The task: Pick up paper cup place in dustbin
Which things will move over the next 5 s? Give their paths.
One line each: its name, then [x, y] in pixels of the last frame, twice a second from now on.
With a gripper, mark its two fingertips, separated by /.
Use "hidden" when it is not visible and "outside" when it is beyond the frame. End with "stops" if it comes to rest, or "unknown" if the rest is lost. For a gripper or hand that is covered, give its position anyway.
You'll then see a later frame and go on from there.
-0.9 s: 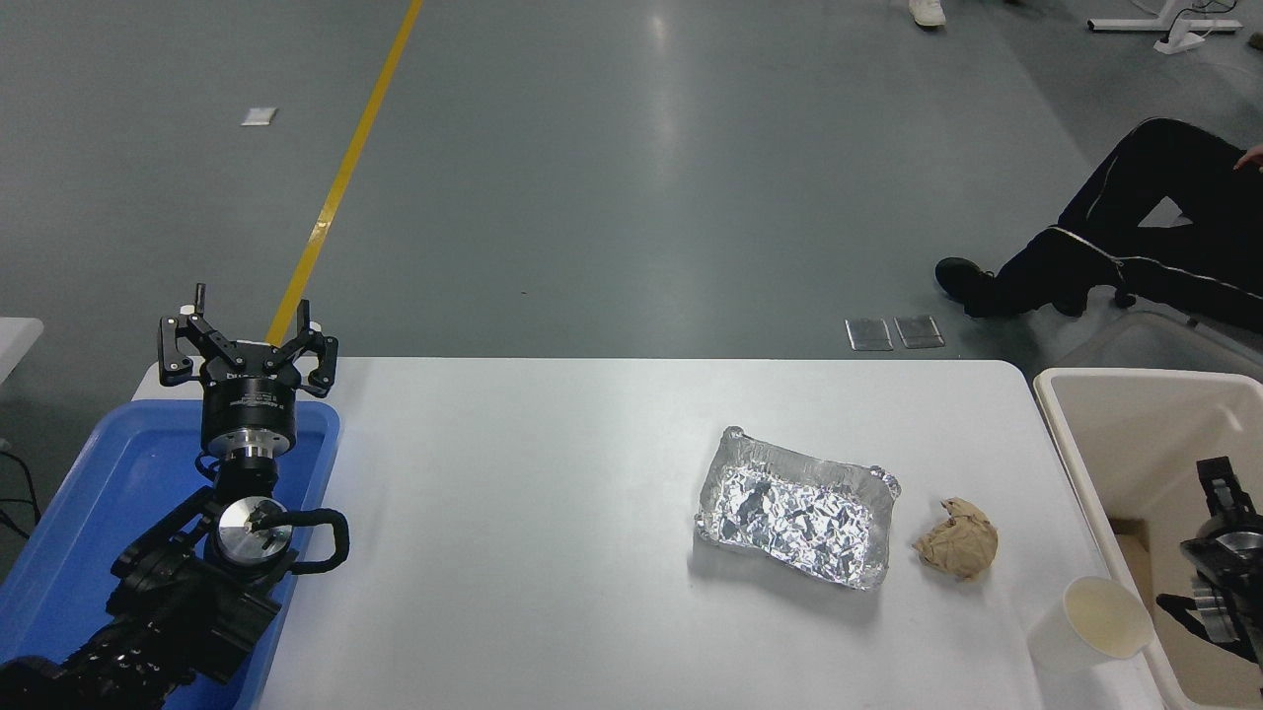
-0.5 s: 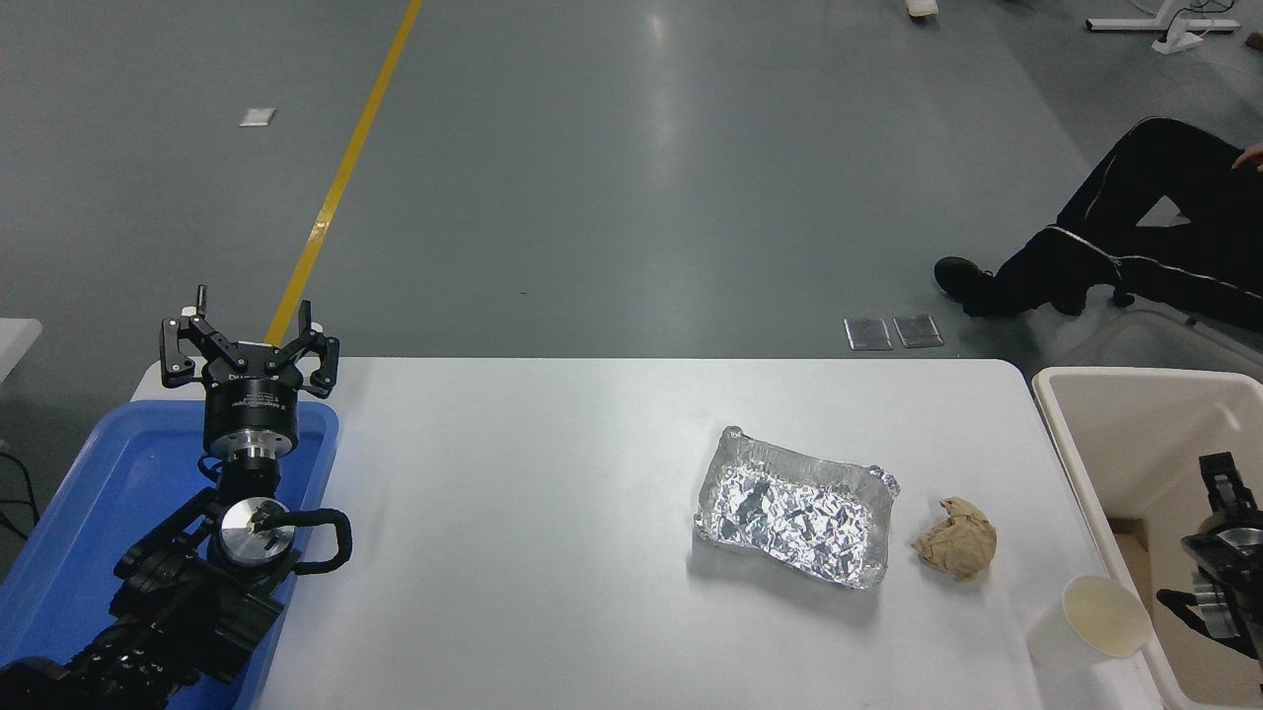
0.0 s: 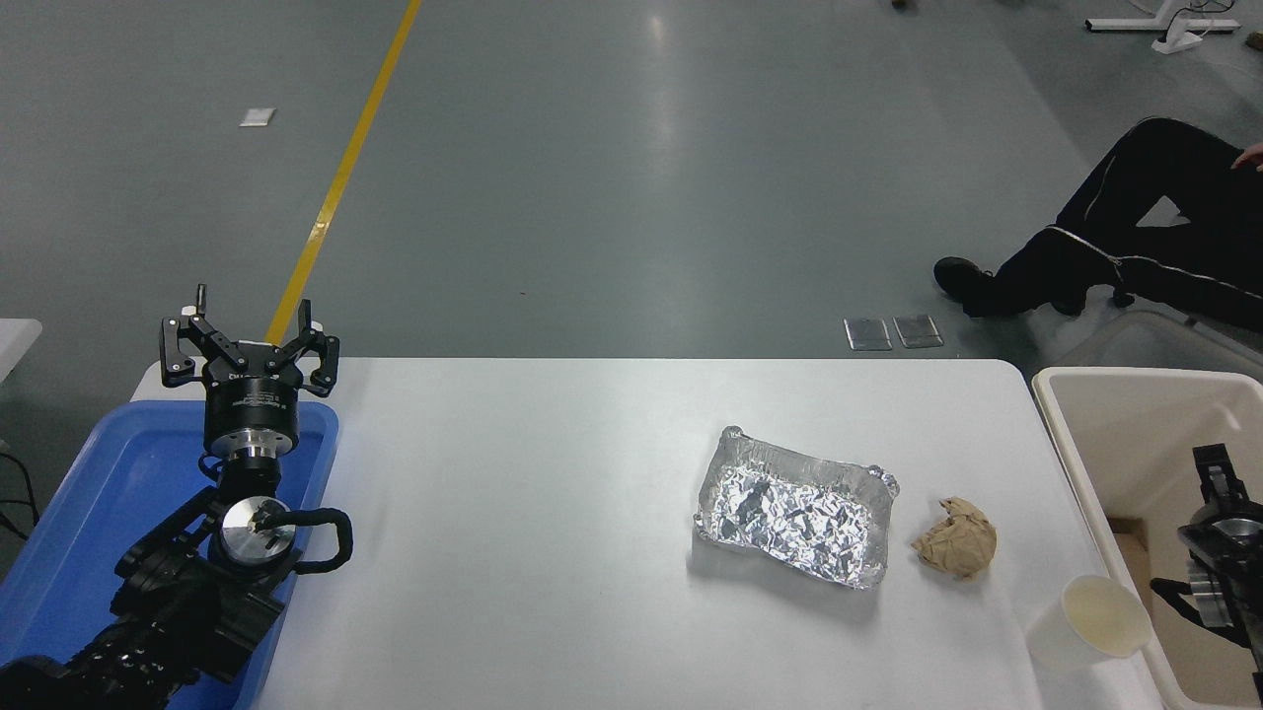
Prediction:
robot's right gripper: [1221, 470]/[1249, 548] [1215, 443]/[1243, 520] [1141, 359]/[1179, 431] [977, 307]/[1051, 357] [875, 368]/[978, 371] [846, 402]/[955, 400] [942, 427]/[1040, 446] [1093, 524]/[1191, 562] [1145, 615]/[1248, 658] [1129, 636]/[1226, 680] [1148, 653]/[1148, 653]

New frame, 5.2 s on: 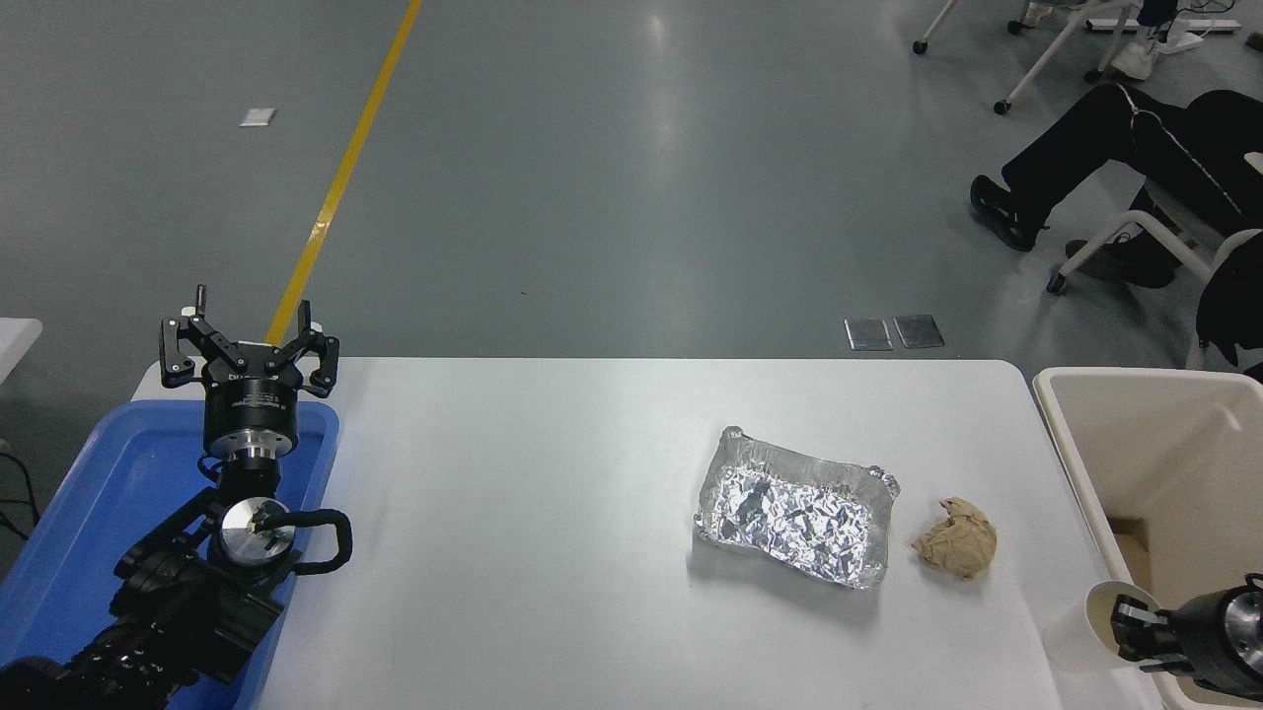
white paper cup: [1101, 627] [1107, 606] [1056, 449] [986, 368] [974, 357] [1050, 364] [1192, 378] [1219, 451] [1197, 534] [1158, 568] hidden
robot's right gripper: [1141, 659]/[1141, 659] [1141, 634]/[1141, 634] [1101, 477]/[1101, 477] [1016, 371]/[1016, 371] [999, 369]/[999, 369] [1080, 379]/[1080, 379] [1226, 397]/[1226, 397] [1261, 488]/[1261, 488] [1226, 510]/outside [1232, 465]/outside [1136, 367]/[1213, 412]

